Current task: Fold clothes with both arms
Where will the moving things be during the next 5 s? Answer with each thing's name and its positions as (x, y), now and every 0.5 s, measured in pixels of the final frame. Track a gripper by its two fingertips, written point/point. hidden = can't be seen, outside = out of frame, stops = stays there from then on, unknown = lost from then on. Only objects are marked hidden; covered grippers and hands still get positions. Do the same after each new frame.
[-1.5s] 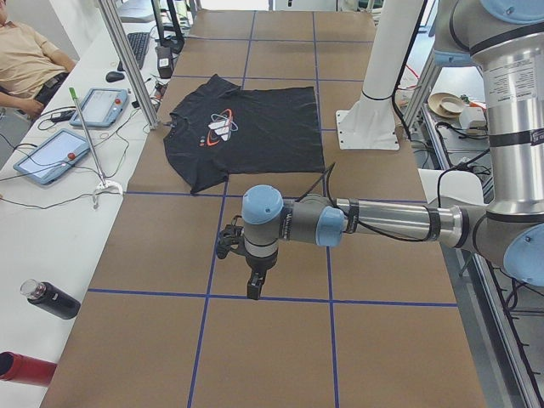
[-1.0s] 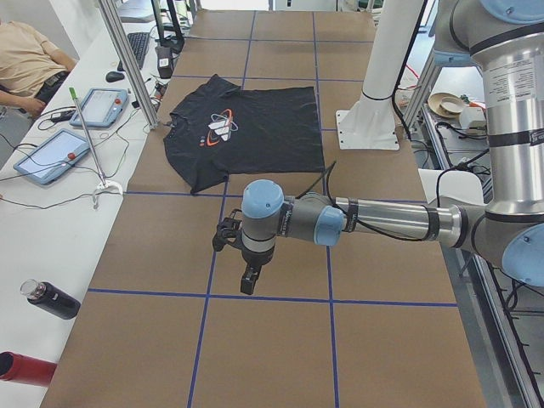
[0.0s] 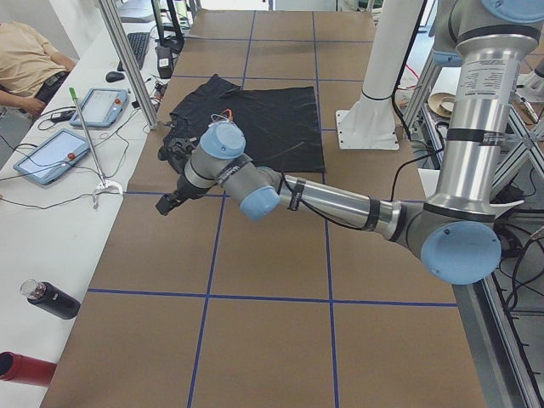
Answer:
robot's left gripper: (165, 212)/(191, 198) (156, 181)/(180, 168) (169, 171)/(190, 158) stops
robot's right gripper: (264, 2)/outside (245, 8)/(242, 1) (227, 35)/(226, 27) (219, 56)/(218, 49) (217, 73)/(216, 65) (217, 79)/(216, 71) (217, 80)/(217, 75) (216, 77)/(216, 76) (213, 79)/(213, 79) (213, 98)/(213, 98) (216, 108)/(216, 107)

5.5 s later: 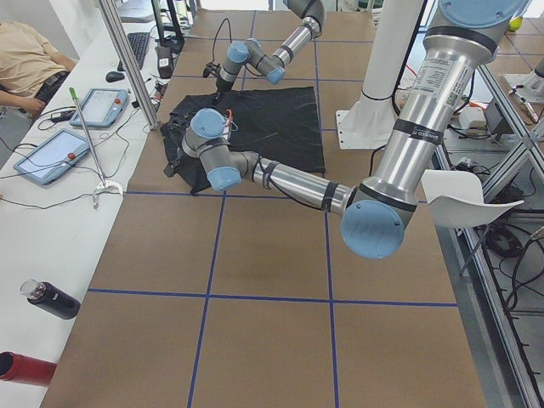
robot's left gripper: (171, 174)/(191, 160) (165, 177)/(184, 165) (171, 180)/(189, 170) (176, 190)/(194, 180) (181, 193)/(197, 184) (187, 192)/(200, 185) (192, 191)/(195, 189) (193, 187)/(194, 187) (192, 173)/(192, 173) (191, 148)/(192, 147) (206, 139)/(206, 139)
robot's right gripper: (213, 108)/(217, 102) (209, 91)/(214, 81) (213, 72)/(215, 62) stops

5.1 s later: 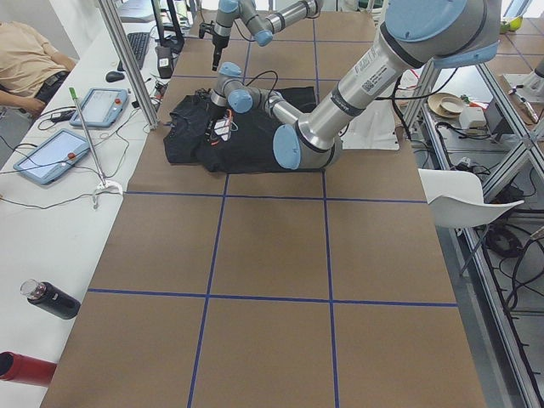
robot's left gripper: (207, 138)/(207, 138) (204, 131)/(204, 131) (202, 129)/(203, 125) (206, 133)/(212, 121) (229, 140)/(239, 126) (260, 153)/(268, 137) (301, 167)/(303, 150) (319, 171)/(319, 156) (321, 171)/(321, 161) (321, 172)/(321, 163) (320, 169)/(320, 168)
robot's right gripper: (215, 70)/(217, 60) (215, 72)/(217, 62) (216, 73)/(218, 63) (219, 74)/(221, 64) (246, 77)/(248, 68) (285, 79)/(286, 71) (302, 77)/(302, 68) stops

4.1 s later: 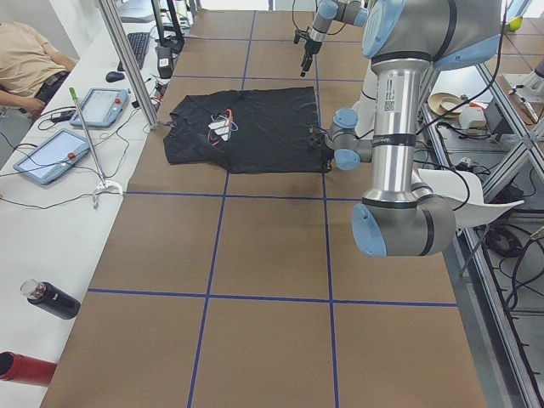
black printed T-shirt: (246, 130) (246, 130) (246, 130) (246, 130) (246, 130) (246, 130) (245, 129) (245, 128) (253, 124) (263, 119) (259, 121)
robot's left gripper: (321, 171)/(321, 161) (321, 173)/(321, 164) (320, 168)/(320, 168) (319, 165)/(319, 164) (317, 161)/(317, 161) (316, 161)/(316, 160) (316, 161)/(316, 160) (316, 158)/(316, 158) (319, 136)/(319, 136) (333, 115)/(333, 115) (325, 116)/(326, 115)
robot's right gripper: (302, 76)/(302, 67) (302, 76)/(302, 67) (302, 76)/(303, 67) (305, 80)/(306, 70) (309, 88)/(310, 80) (310, 90)/(311, 84) (311, 90)/(312, 87) (312, 86)/(312, 85) (315, 70)/(315, 70) (333, 53)/(333, 53) (321, 49)/(321, 49)

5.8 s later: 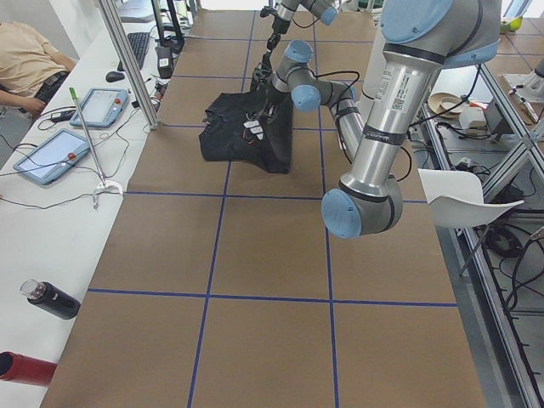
robot's left gripper: (264, 119)/(264, 118) (241, 115)/(241, 115) (218, 134)/(218, 134) (206, 152)/(206, 151) (203, 158)/(203, 158) (201, 156)/(202, 153) (209, 154)/(218, 140) (238, 158)/(247, 141) (261, 171)/(267, 154) (271, 170)/(275, 158) (275, 165)/(276, 163)
robot's right gripper: (268, 57)/(268, 57) (250, 60)/(250, 60) (239, 66)/(239, 66) (235, 72)/(235, 71) (233, 73)/(233, 73) (232, 72)/(232, 71) (229, 71)/(235, 63) stops

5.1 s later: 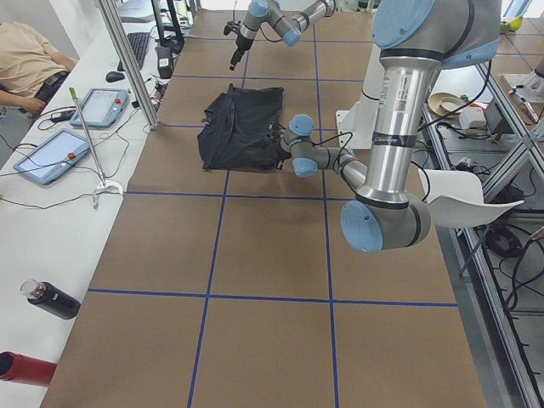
black printed T-shirt: (241, 130) (233, 139) (225, 147) (219, 154) stops
robot's left gripper: (275, 164)/(275, 164) (252, 176)/(252, 176) (200, 194)/(200, 194) (166, 191)/(166, 191) (165, 187)/(175, 178) (171, 186)/(186, 172) stops
robot's right gripper: (232, 70)/(238, 62) (234, 73)/(240, 65) (236, 75)/(242, 67) (238, 76)/(243, 68) (239, 86)/(245, 78) (236, 104)/(243, 96) (245, 115)/(250, 108) (250, 118)/(253, 113) (251, 120)/(253, 115) (251, 118)/(251, 118) (252, 116)/(252, 116)

